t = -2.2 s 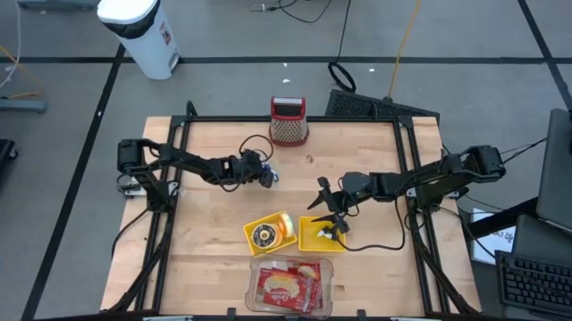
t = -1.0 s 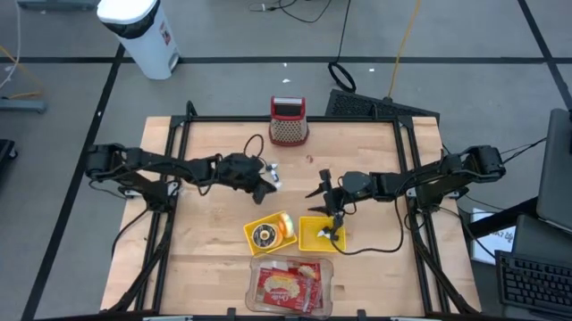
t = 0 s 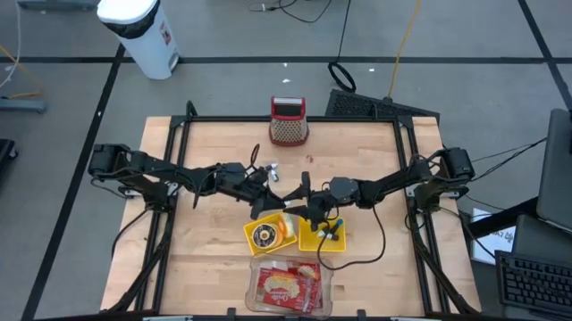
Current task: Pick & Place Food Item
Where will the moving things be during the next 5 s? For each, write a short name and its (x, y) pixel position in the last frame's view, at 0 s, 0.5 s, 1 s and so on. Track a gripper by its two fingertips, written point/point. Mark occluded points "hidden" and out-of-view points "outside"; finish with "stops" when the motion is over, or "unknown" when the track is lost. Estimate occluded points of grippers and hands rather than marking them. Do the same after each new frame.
small black and white bottle: (285, 204) (285, 207) (296, 215) (320, 229) (324, 230) (320, 228) stops
robot's left gripper: (285, 204)/(285, 206) (285, 204)/(285, 207) (286, 184)/(287, 190) (281, 175)/(285, 182) (281, 172)/(285, 180) (278, 171)/(283, 179) (260, 166)/(267, 175) (265, 165)/(270, 174) (267, 164)/(271, 173) (265, 168)/(266, 170) (267, 180)/(268, 182)
robot's right gripper: (283, 211)/(281, 201) (283, 209)/(282, 205) (289, 210)/(288, 207) (318, 231)/(316, 228) (326, 236)/(324, 233) (325, 237)/(321, 229) (322, 233)/(318, 224) (322, 232)/(317, 224) (321, 229)/(317, 221) (321, 229)/(317, 221) (316, 216)/(314, 208)

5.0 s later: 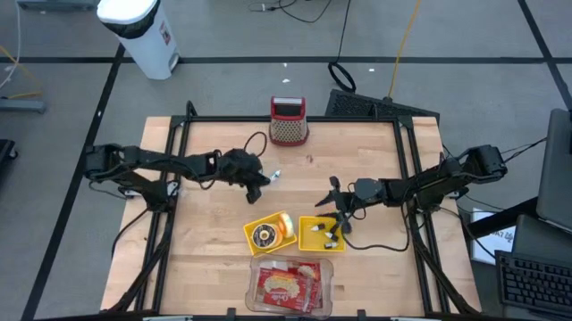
small black and white bottle: (268, 180) (281, 195) (287, 203) (289, 203) (292, 205) (293, 206) stops
robot's left gripper: (267, 180)/(268, 182) (284, 201)/(283, 203) (287, 206)/(287, 208) (289, 205)/(289, 207) (293, 206)/(293, 208) (293, 207)/(292, 209) (292, 209)/(292, 211) stops
robot's right gripper: (316, 216)/(314, 208) (308, 198)/(308, 185) (292, 209)/(290, 197) (292, 210)/(290, 200) (292, 212)/(291, 205) stops

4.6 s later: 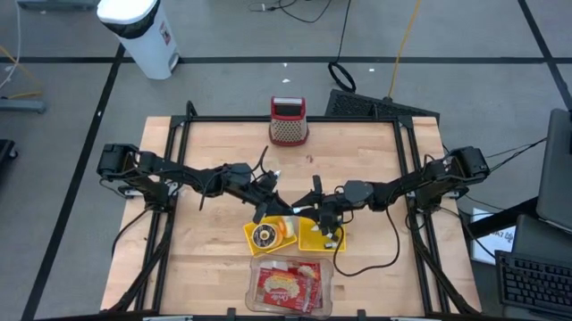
small black and white bottle: (294, 210) (294, 210) (295, 211) (296, 213) (312, 227) (322, 232) (321, 235) stops
small bottle with teal band: (275, 176) (275, 176) (275, 176) hidden hidden (275, 176) (275, 176) (275, 176) (275, 176) (279, 188) (294, 202)
robot's left gripper: (292, 212)/(292, 214) (292, 212)/(292, 214) (292, 212)/(292, 214) (293, 194)/(292, 202) (284, 178)/(287, 188) (275, 180)/(280, 191) (273, 181)/(280, 191) (268, 174)/(277, 183) (271, 178)/(275, 183) (279, 187)/(280, 190) (295, 202)/(295, 205)
robot's right gripper: (292, 214)/(291, 208) (292, 215)/(291, 207) (292, 214)/(291, 209) (293, 214)/(293, 211) (313, 231)/(311, 228) (321, 235)/(319, 232) (319, 235)/(313, 223) (318, 232)/(313, 220) (318, 232)/(313, 221) (310, 206)/(308, 195) (300, 209)/(299, 195)

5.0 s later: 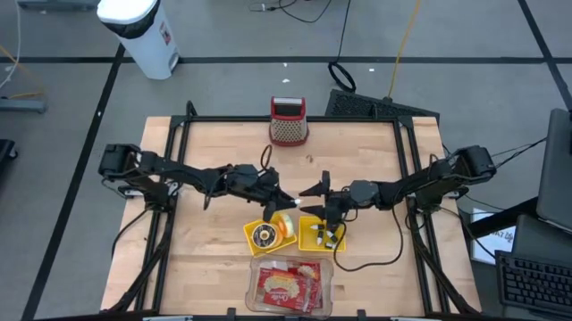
small bottle with teal band: (294, 202) (298, 207) (302, 212) (307, 218) (313, 225) (319, 232) (318, 236) (318, 240) stops
robot's left gripper: (295, 202)/(295, 205) (303, 208)/(303, 210) (303, 208)/(302, 211) (295, 178)/(295, 184) (279, 169)/(281, 176) (270, 171)/(272, 178) (243, 171)/(243, 180) (229, 182)/(228, 190) (228, 187)/(227, 196) stops
robot's right gripper: (300, 209)/(299, 195) (299, 214)/(297, 204) (299, 212)/(298, 208) (302, 219)/(301, 215) (315, 233)/(314, 230) (318, 237)/(314, 226) (347, 227)/(340, 215) (371, 202)/(366, 188) (362, 199)/(360, 186) stops

